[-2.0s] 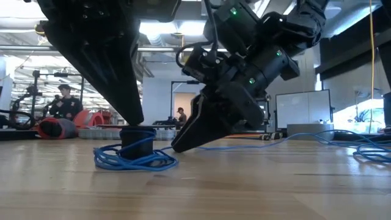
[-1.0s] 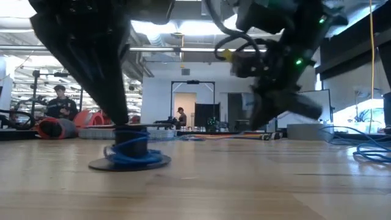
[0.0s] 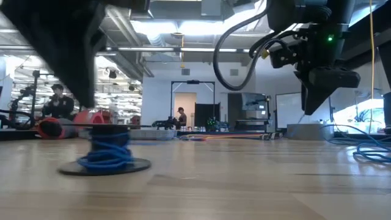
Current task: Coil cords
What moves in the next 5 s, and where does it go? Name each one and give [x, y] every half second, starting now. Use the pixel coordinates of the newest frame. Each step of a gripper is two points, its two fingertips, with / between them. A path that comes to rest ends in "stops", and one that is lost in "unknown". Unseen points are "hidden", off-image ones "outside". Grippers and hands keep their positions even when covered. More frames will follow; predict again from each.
black spool: [108, 147] [138, 147] [169, 147] [131, 144] [117, 145] [128, 147] [139, 149] [123, 149] [113, 149] stops
blue cord: [249, 143] [258, 145] [267, 147] [255, 147] [250, 147] [253, 147] [256, 147] [250, 147] stops
robot's left gripper: [87, 110]/[85, 110] [144, 119]/[144, 120] [178, 111]/[179, 111] [138, 128]/[138, 129] [122, 129]/[120, 130] [132, 128]/[132, 129] [149, 126]/[149, 126] [141, 117]/[139, 116] [123, 102]/[122, 101] [128, 110]/[126, 110] [119, 124]/[117, 125]
robot's right gripper: [307, 114]/[305, 110] [263, 110]/[260, 106] [257, 107]/[253, 103] [230, 125]/[225, 123] [166, 144]/[165, 138] [167, 169]/[167, 168] stops

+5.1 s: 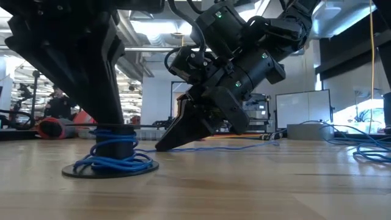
black spool: [113, 149] [95, 150] [78, 150] [66, 150] [63, 150] [62, 150] [61, 151] [70, 147] [139, 130] [314, 142] [383, 147]
blue cord: [247, 147] [244, 148] [242, 149] [240, 149] [238, 147] [238, 147] [239, 147] [246, 146] [275, 143] [329, 147] [350, 148]
robot's left gripper: [119, 129]/[117, 130] [99, 134]/[96, 135] [68, 140]/[64, 141] [62, 143]/[58, 144] [63, 143]/[59, 144] [65, 143]/[60, 144] [65, 143]/[60, 144] [64, 130]/[58, 131] [63, 127]/[58, 127] [36, 134]/[29, 134] [79, 127]/[76, 127]
robot's right gripper: [167, 168]/[166, 168] [180, 156]/[180, 156] [278, 151]/[278, 151] [312, 145]/[309, 143] [226, 96]/[217, 92] [152, 138]/[152, 132] [150, 165]/[149, 163] [200, 155]/[199, 155] [258, 154]/[258, 154] [288, 147]/[288, 147] [288, 132]/[285, 128]

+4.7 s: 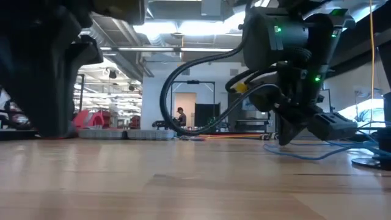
black spool: [384, 147] [382, 147] [344, 147] [306, 147] [275, 147] [254, 145] [254, 144] [265, 144] stops
blue cord: [351, 149] [349, 148] [344, 147] [338, 147] [325, 146] [317, 145] stops
robot's left gripper: [55, 132]/[50, 133] [82, 126]/[79, 127] [113, 115]/[109, 114] [132, 114]/[129, 113] [168, 94]/[168, 92] [219, 95]/[222, 93] [223, 128]/[227, 129] [197, 133]/[199, 134] [244, 120]/[246, 124] [241, 144]/[241, 161] [237, 166]/[236, 171]
robot's right gripper: [285, 144]/[285, 144] [311, 119]/[303, 113] outside/[390, 112] [353, 130]/[324, 127] [302, 131]/[279, 130] [302, 142]/[280, 133] [293, 140]/[269, 133] [346, 137]/[303, 135] [316, 115]/[289, 107] [312, 114]/[287, 106] [311, 113]/[286, 105]

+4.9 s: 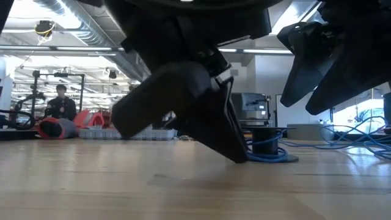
black spool: [265, 144] [258, 144] [245, 144] [238, 143] [247, 143] [261, 141] [276, 141] [278, 141] [270, 142] stops
blue cord: [319, 145] [315, 145] [310, 146] [306, 146] [299, 146] [284, 146] [269, 146] [261, 146] stops
robot's left gripper: [239, 154]/[238, 163] [232, 166]/[232, 166] [224, 161]/[224, 161] [222, 160]/[222, 160] [214, 162]/[214, 162] [125, 181]/[125, 181] [29, 185]/[28, 185] [49, 172]/[43, 175] [100, 94]/[81, 95] [157, 12]/[152, 6] [164, 4]/outside
robot's right gripper: [311, 113]/[286, 105] [303, 109]/[280, 101] [247, 128]/[238, 118] [235, 122]/[227, 114] [246, 134]/[237, 125] [270, 142]/[260, 131] [289, 146]/[277, 134] [289, 128]/[277, 119] [294, 86]/[281, 82] [312, 29]/[301, 31] [315, 17]/[304, 28]

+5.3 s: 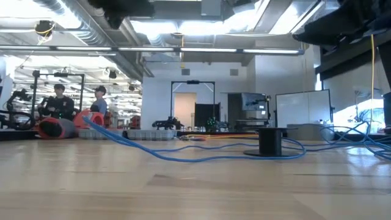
robot's left gripper: [156, 9]/[156, 7] [123, 27]/[123, 27] [118, 41]/[118, 40] [106, 48]/[106, 47] [96, 40]/[96, 39] [96, 42]/[96, 42] [98, 45]/[98, 45] stops
robot's right gripper: [306, 27]/[298, 36] [310, 39]/[309, 40] [309, 50]/[308, 52] [310, 53]/[308, 55] [317, 46]/[315, 48] stops

